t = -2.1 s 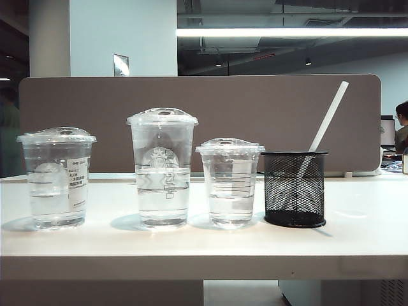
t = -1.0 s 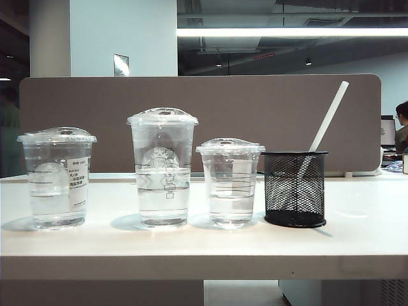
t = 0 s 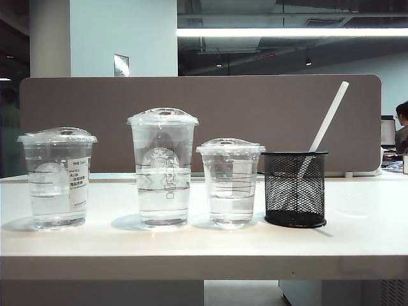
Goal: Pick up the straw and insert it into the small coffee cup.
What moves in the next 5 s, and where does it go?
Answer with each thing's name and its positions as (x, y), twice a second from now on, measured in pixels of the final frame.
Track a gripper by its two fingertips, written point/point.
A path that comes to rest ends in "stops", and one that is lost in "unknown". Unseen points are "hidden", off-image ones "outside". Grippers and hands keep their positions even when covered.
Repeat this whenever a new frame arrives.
robot's right gripper: outside outside outside outside outside outside outside outside outside outside (398, 149)/(398, 149)

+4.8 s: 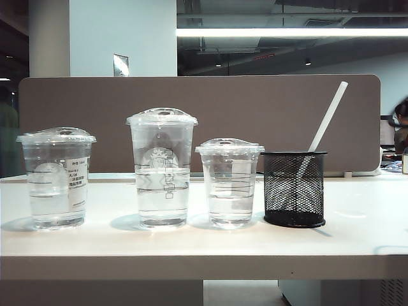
white straw: (313, 150) (313, 150) (313, 150) (310, 146) (296, 116) (280, 62) (253, 42) (246, 63) (234, 69) (237, 69) (239, 78)
black mesh pen holder: (295, 189) (295, 189) (295, 189) (289, 190) (280, 188) (275, 186) stops
robot's right gripper: outside (368, 149)/(380, 153) (330, 128)/(347, 135) (319, 117)/(330, 122) (312, 94)/(316, 95) (293, 21)/(297, 23) outside (263, 5)/(266, 8) (250, 10)/(253, 14) outside (252, 19)/(255, 22)

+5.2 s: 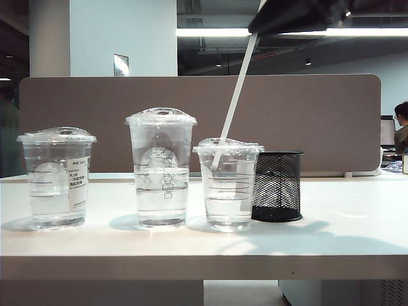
white straw: (239, 86) (217, 141) (219, 145) stops
robot's right gripper: (248, 38)/(252, 41) outside/(259, 5) outside outside (397, 81)/(398, 82) (407, 146)/(407, 146) (407, 146)/(407, 146) (407, 146)/(407, 146) outside outside outside

